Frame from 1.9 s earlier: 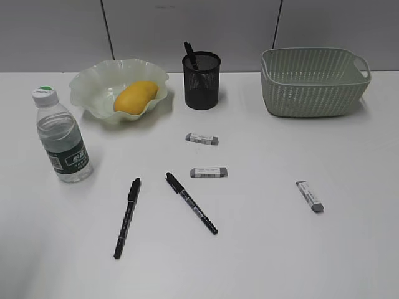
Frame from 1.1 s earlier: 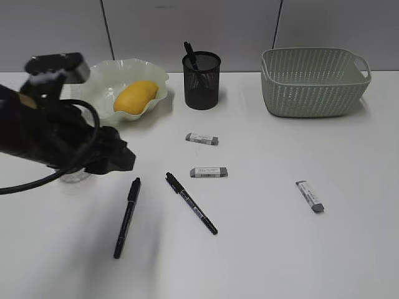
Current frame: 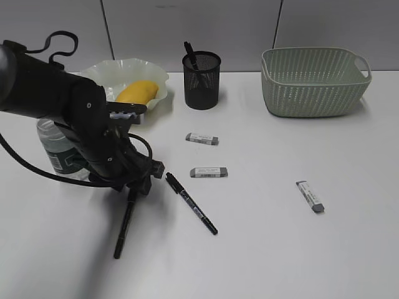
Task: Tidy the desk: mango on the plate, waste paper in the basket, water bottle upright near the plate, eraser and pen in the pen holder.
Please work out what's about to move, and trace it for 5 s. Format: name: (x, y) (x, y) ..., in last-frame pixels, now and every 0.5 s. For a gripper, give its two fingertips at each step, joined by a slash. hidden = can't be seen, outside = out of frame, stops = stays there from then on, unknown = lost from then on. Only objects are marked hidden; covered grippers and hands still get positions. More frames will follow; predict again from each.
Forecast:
black marker pen: (127, 218) (113, 213) (145, 136) (181, 38) (191, 14) (196, 50) (196, 58) (197, 67) (197, 71) stops
robot's left gripper: (123, 187)/(145, 190) (127, 189)/(133, 191) (153, 96)/(160, 97) (177, 12)/(184, 13) outside (193, 12)/(201, 13) outside/(207, 2) outside outside outside outside

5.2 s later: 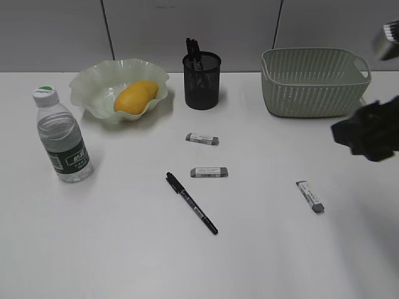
black marker pen with printed barrel: (191, 203) (191, 203) (191, 203) (192, 203) (180, 145) (177, 37) (207, 15) (200, 44) (195, 73) stops
robot's right gripper: (336, 130)/(371, 117) (214, 172)/(239, 157) (180, 192)/(207, 176) (188, 204)/(201, 195) (193, 194)/(197, 191) (178, 33)/(183, 32) (206, 5)/(211, 4) (198, 15)/(210, 13) (195, 20)/(222, 14) (275, 83)/(304, 71) outside

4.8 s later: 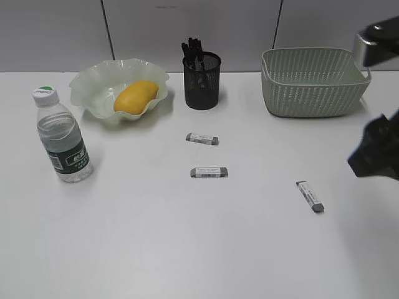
robot's left gripper: outside outside outside outside outside outside outside outside (120, 50)/(149, 68) (176, 124)/(187, 150) (199, 143)/(203, 170)
robot's right gripper: (354, 161)/(387, 146) outside outside stops

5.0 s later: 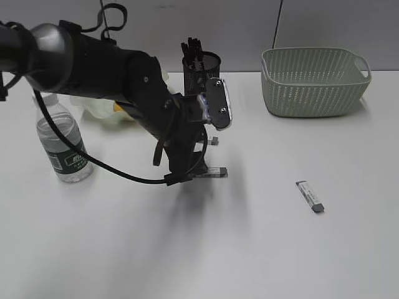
grey and white eraser: (209, 173) (209, 173) (209, 173) (208, 129) hidden hidden hidden (176, 15) (187, 24) (193, 35) (198, 38)
robot's left gripper: (199, 143)/(203, 170) (216, 159)/(220, 180) (217, 169)/(219, 183) (216, 145)/(218, 151) (194, 12)/(200, 15) (195, 8)/(201, 10) (195, 15)/(201, 17) outside/(185, 1) (189, 10)/(194, 12) (194, 23)/(198, 26) (202, 24)/(205, 27)

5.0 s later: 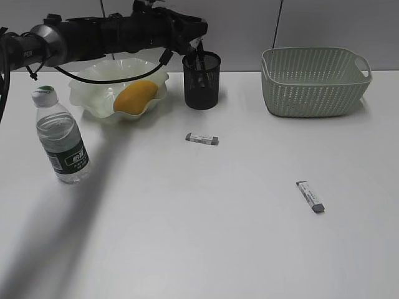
grey and white eraser: (198, 35) (200, 63) (203, 89) stops
robot's left gripper: (201, 24)/(205, 27) (201, 22)/(209, 29) (193, 6)/(204, 14) outside (31, 12)/(45, 17) outside stops
robot's right gripper: outside outside outside outside outside outside outside outside (338, 151)/(370, 139) (312, 179)/(341, 172) (297, 189)/(325, 183)

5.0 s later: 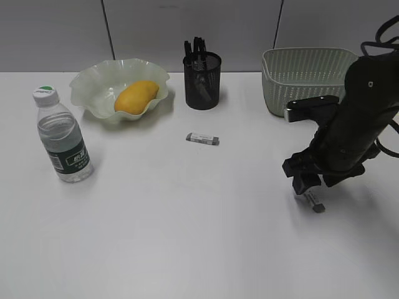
grey and white eraser: (310, 196) (309, 193) (287, 109) (265, 29) hidden hidden hidden hidden (200, 76) stops
robot's right gripper: (298, 188)/(326, 182) (300, 198)/(319, 194) (285, 149)/(294, 147) (259, 24)/(268, 23) outside outside outside (202, 5)/(211, 3) (197, 5)/(219, 2) outside outside

